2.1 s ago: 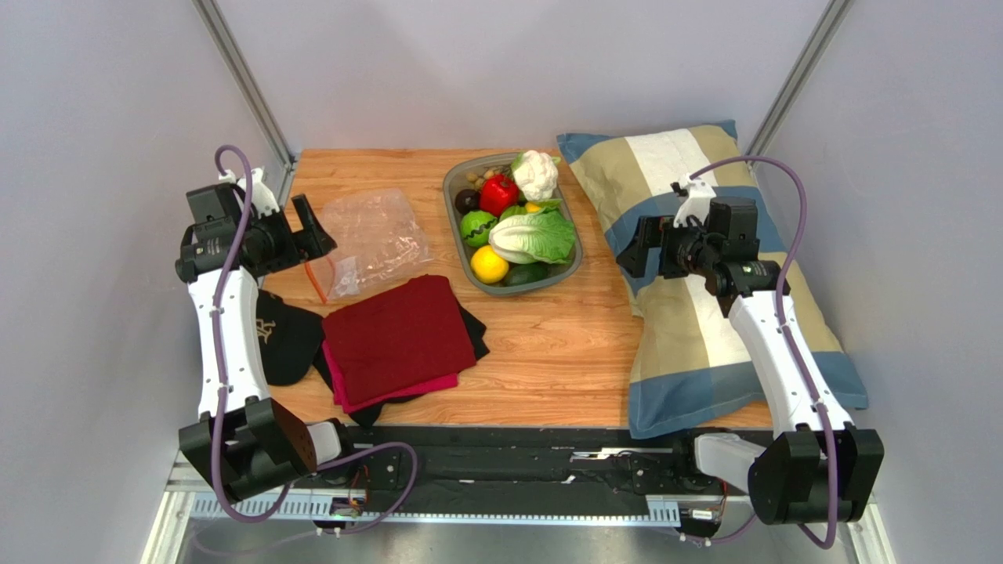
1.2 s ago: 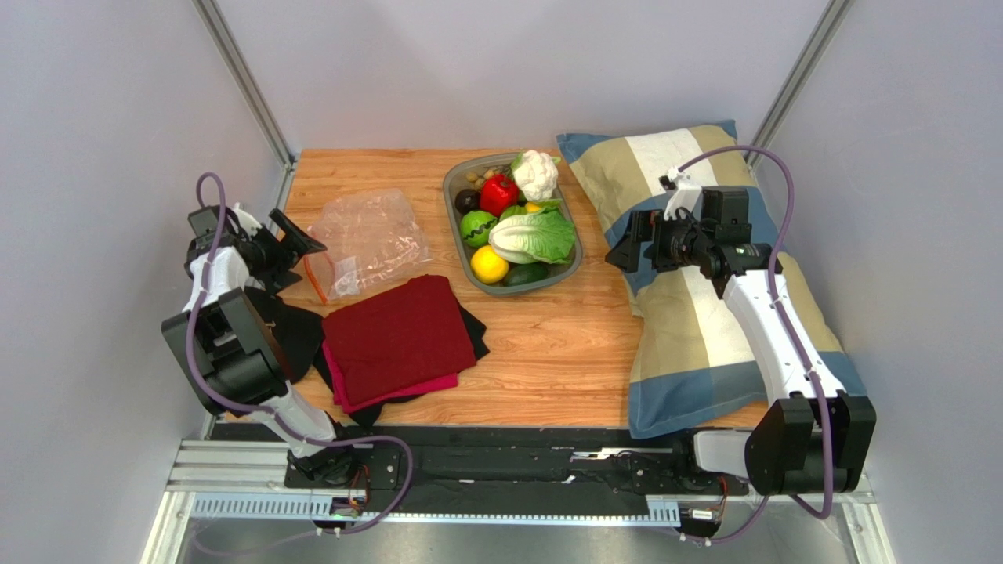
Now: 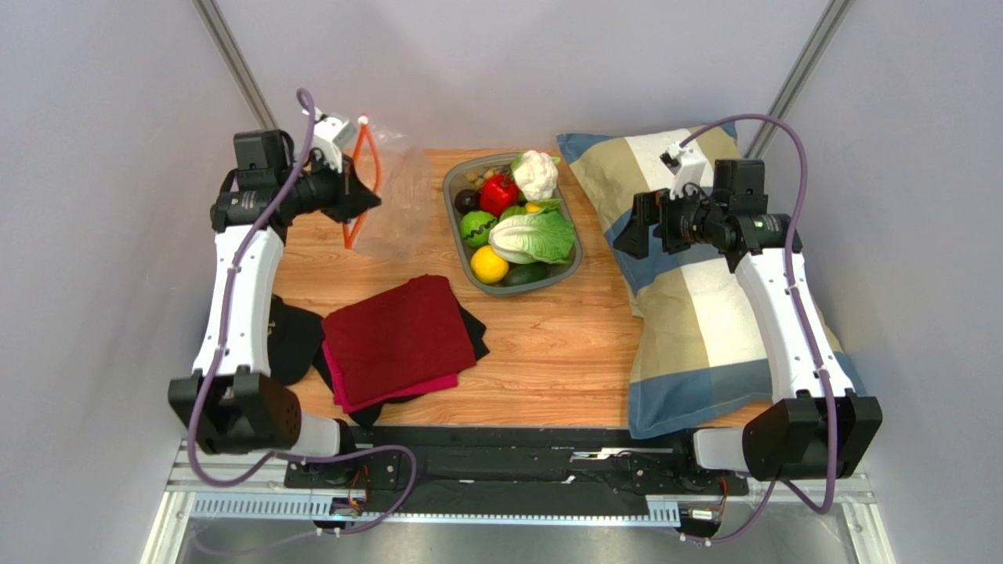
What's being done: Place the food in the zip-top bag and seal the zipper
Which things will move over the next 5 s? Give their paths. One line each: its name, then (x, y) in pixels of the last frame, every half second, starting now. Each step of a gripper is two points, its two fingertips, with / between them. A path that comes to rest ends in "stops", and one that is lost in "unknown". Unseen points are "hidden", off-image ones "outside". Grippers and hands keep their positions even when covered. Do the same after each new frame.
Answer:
clear zip-top bag with orange zipper: (384, 191) (473, 265) (494, 367) (498, 380) (511, 385) (535, 361) (597, 332) (617, 313) (628, 299) stops
robot's left gripper: (379, 200)/(379, 200) (438, 285)/(438, 285) (469, 335)/(469, 335) (487, 344)/(487, 344) (492, 342)/(492, 342) (480, 361)/(480, 362) (503, 253)/(509, 290) (535, 207)/(545, 233) (540, 227)/(547, 265) (543, 235)/(545, 249) (540, 215)/(540, 215)
robot's right gripper: (615, 244)/(652, 233) (613, 227)/(647, 211) (569, 272)/(582, 254) (529, 346)/(541, 319) (528, 352)/(540, 331) (568, 324)/(568, 324) (628, 317)/(628, 317) (647, 302)/(647, 302) stops

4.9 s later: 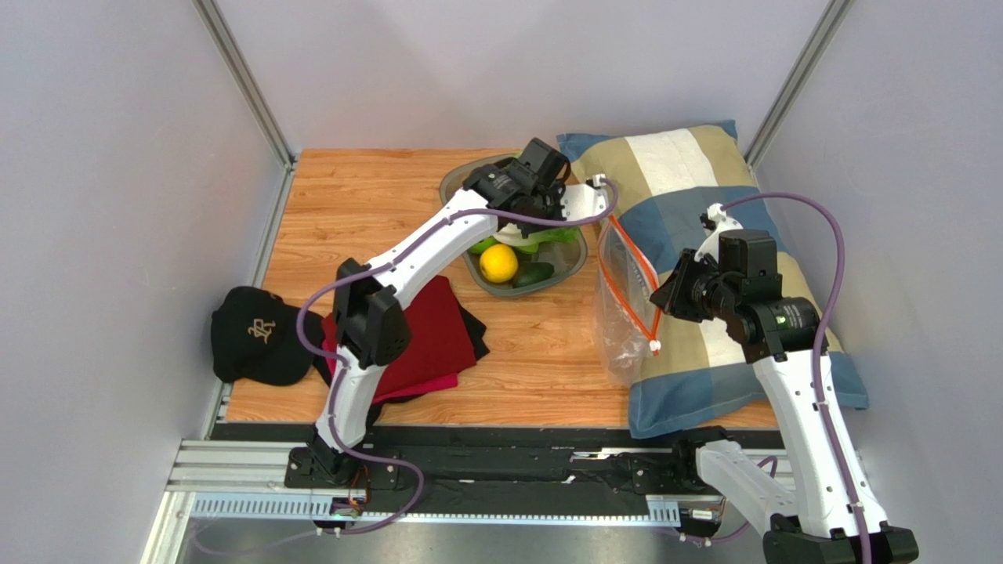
clear zip-top bag with orange zipper: (625, 301) (608, 302) (579, 308) (568, 321) (579, 321) (581, 319) (566, 321) (562, 337) (568, 355) (564, 318) (569, 310)
green lettuce head: (534, 227) (508, 195) (562, 148) (607, 245) (587, 302) (586, 302) (594, 294) (593, 267) (576, 247) (581, 240) (606, 240)
robot's left gripper: (542, 222)/(542, 222) (509, 189)/(509, 189) (545, 152)/(545, 152) (596, 254)/(596, 254) (562, 300)/(562, 300) (572, 301)/(572, 301) (575, 288)/(575, 288) (561, 265)/(561, 265) (545, 256)/(545, 256) (557, 241)/(557, 241) (588, 243)/(588, 243)
robot's right gripper: (653, 298)/(653, 298) (632, 291)/(632, 291) (595, 289)/(595, 289) (581, 299)/(581, 299) (582, 291)/(582, 291) (577, 296)/(577, 296) (574, 304)/(574, 304) (566, 320)/(566, 320) (567, 330)/(567, 330) (569, 292)/(569, 292) (579, 276)/(579, 276)

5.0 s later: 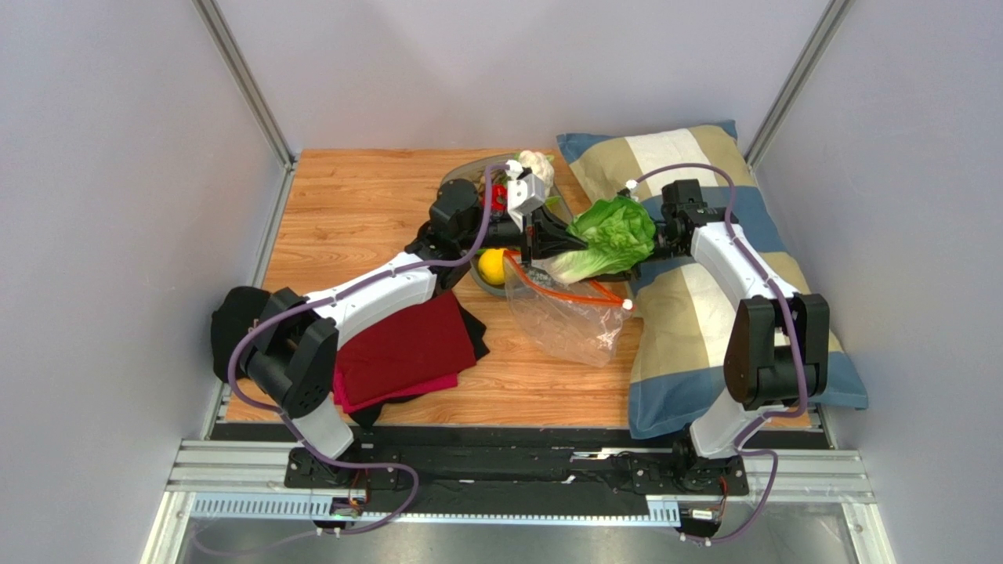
clear zip-top bag with orange zipper: (569, 310) (570, 312) (571, 314) (574, 309) (582, 306) (583, 306) (584, 306) (582, 310) (572, 308) (572, 317) (554, 339)
green lettuce head: (607, 240) (590, 285) (570, 267) (568, 281) (569, 293) (570, 294) (573, 293) (575, 294) (568, 297) (564, 338) (551, 364)
robot's left gripper: (588, 243)/(588, 243) (570, 286)/(570, 286) (557, 266)/(557, 266) (541, 248)/(534, 277) (535, 304)/(527, 318) (532, 318)/(520, 337) (535, 330)/(530, 337) (532, 328)/(532, 328) (533, 297)/(533, 297) (534, 299)/(534, 299) (528, 327)/(528, 327)
robot's right gripper: (579, 276)/(579, 276) (588, 269)/(588, 269) (588, 267)/(588, 267) (588, 262)/(588, 262) (588, 264)/(588, 264) (587, 264)/(587, 264) (587, 265)/(587, 265) (588, 272)/(588, 272) (591, 261)/(591, 261) (592, 266)/(592, 266) (577, 276)/(598, 259)

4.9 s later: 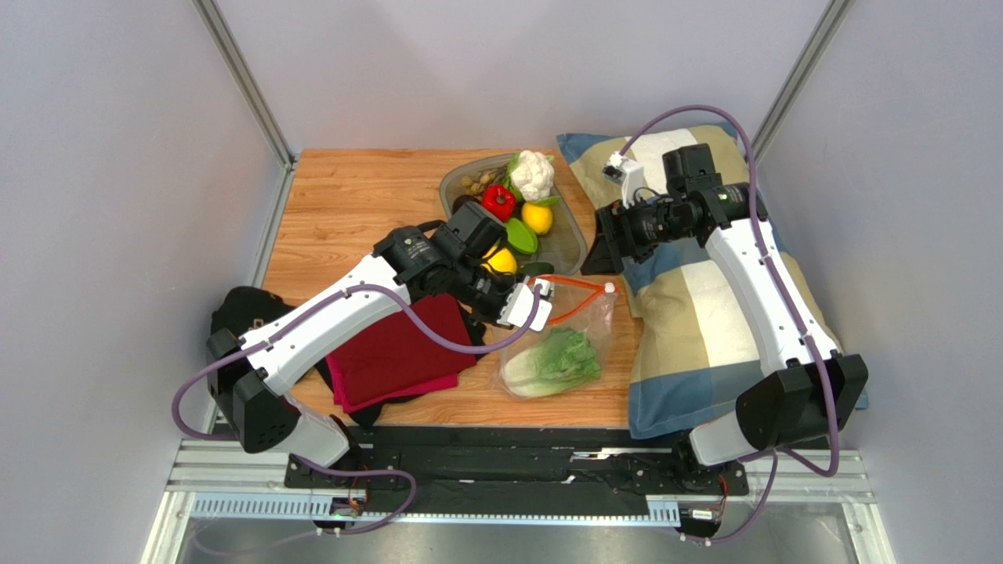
clear zip-top bag with orange zipper: (555, 338) (552, 340) (549, 343) (550, 343) (574, 324) (578, 318) (581, 316) (581, 316) (581, 317) (579, 319) (575, 322)
green lettuce head: (552, 363) (548, 368) (544, 370) (545, 370) (566, 346) (570, 342) (572, 342) (572, 342) (572, 342) (571, 342) (568, 334)
white cauliflower: (533, 174) (533, 174) (533, 174) (533, 174) (533, 174) (533, 174) (533, 174) (533, 173) (533, 167) (534, 143) (550, 224)
robot's left gripper: (527, 327)/(527, 327) (526, 333)/(526, 333) (524, 344)/(524, 344) (523, 345)/(523, 345) (519, 263)/(518, 304) (485, 201)/(516, 221) (501, 166)/(535, 168) (510, 179)/(543, 172) (526, 174)/(534, 171) (523, 152)/(523, 152) (527, 225)/(527, 225)
robot's right gripper: (582, 272)/(602, 257) (558, 289)/(575, 263) (546, 282)/(558, 255) (548, 287)/(548, 287) (591, 292)/(591, 292) (604, 284)/(604, 284) (606, 287)/(606, 287) (608, 288)/(608, 288) (607, 287)/(607, 287) (601, 288)/(601, 288) (587, 291)/(587, 291)

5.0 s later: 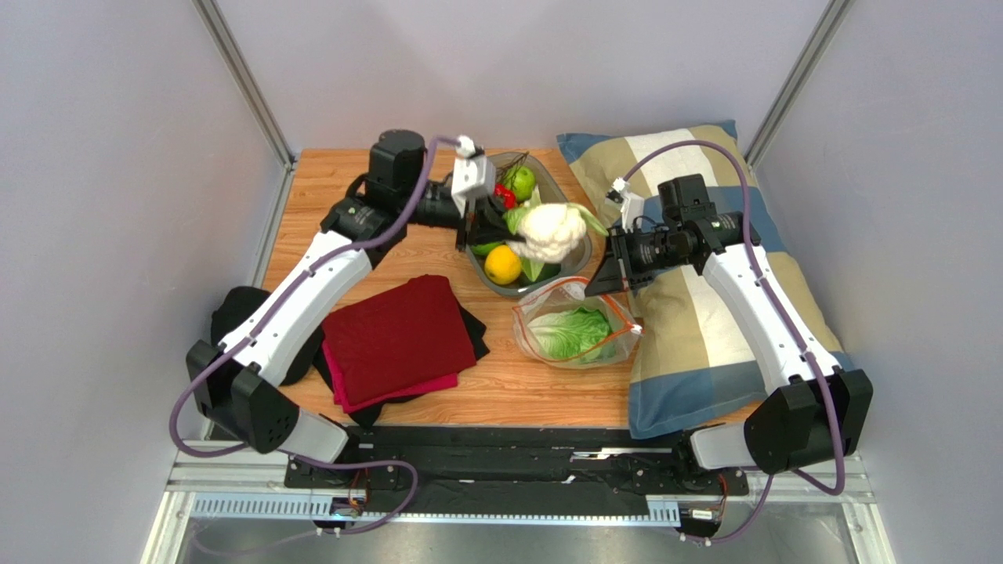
clear zip-top bag with orange zipper: (575, 323) (575, 324) (575, 326) (574, 327) (575, 326) (575, 332) (575, 332) (575, 332) (575, 332) (576, 332) (557, 332)
green lettuce head: (567, 334) (569, 337) (569, 338) (566, 335) (566, 331) (562, 326) (558, 321) (558, 321) (559, 321) (561, 321) (547, 345)
white cauliflower: (552, 232) (575, 302) (576, 322) (572, 331) (574, 336) (583, 349) (589, 348) (589, 348) (589, 348) (588, 347) (568, 346)
robot's left gripper: (528, 234)/(528, 234) (548, 300)/(548, 300) (551, 316)/(551, 316) (559, 323)/(559, 323) (563, 312)/(554, 346) (554, 297)/(544, 329) (485, 181)/(509, 203) (519, 219)/(528, 247) (595, 350)/(564, 388) (567, 362)/(564, 366) (548, 329)/(548, 329)
robot's right gripper: (586, 292)/(586, 292) (583, 299)/(583, 299) (581, 298)/(581, 298) (580, 293)/(580, 293) (582, 288)/(582, 288) (581, 288)/(581, 288) (582, 288)/(582, 288) (584, 288)/(584, 288) (585, 288)/(585, 288) (585, 292)/(585, 292) (589, 275)/(609, 268)

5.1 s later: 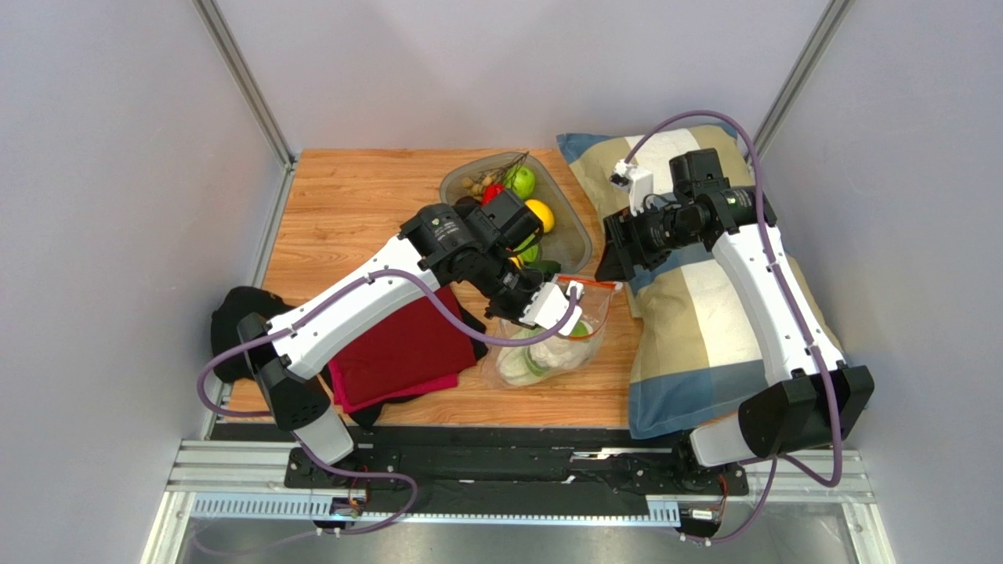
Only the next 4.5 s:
clear zip-top bag with orange zipper: (550, 332) (546, 337) (543, 334) (545, 329) (559, 330) (585, 342) (589, 335) (583, 336) stops
green lettuce head: (542, 354) (537, 355) (533, 351) (535, 348) (539, 346) (546, 349) (563, 338) (578, 328) stops
white cauliflower: (561, 346) (557, 351) (551, 347) (552, 341) (568, 342) (600, 349) (600, 341) (588, 344) stops
round yellow-orange citrus fruit: (503, 265) (503, 265) (503, 265) (503, 265) (503, 265) (503, 265) (503, 265) (508, 268) (522, 242) (564, 278)
robot's left gripper: (541, 327)/(541, 327) (531, 334)/(531, 334) (528, 327)/(528, 327) (522, 321)/(522, 321) (488, 209)/(501, 230) (489, 229)/(511, 245) (495, 246)/(519, 263) (497, 262)/(518, 276) (503, 237)/(521, 250) (559, 286)/(566, 314)
robot's right gripper: (596, 278)/(617, 265) (595, 301)/(614, 284) (587, 303)/(607, 282) (603, 301)/(604, 300) (603, 301)/(607, 299) (609, 296)/(612, 294) (605, 284)/(608, 283) (605, 296)/(608, 296) stops

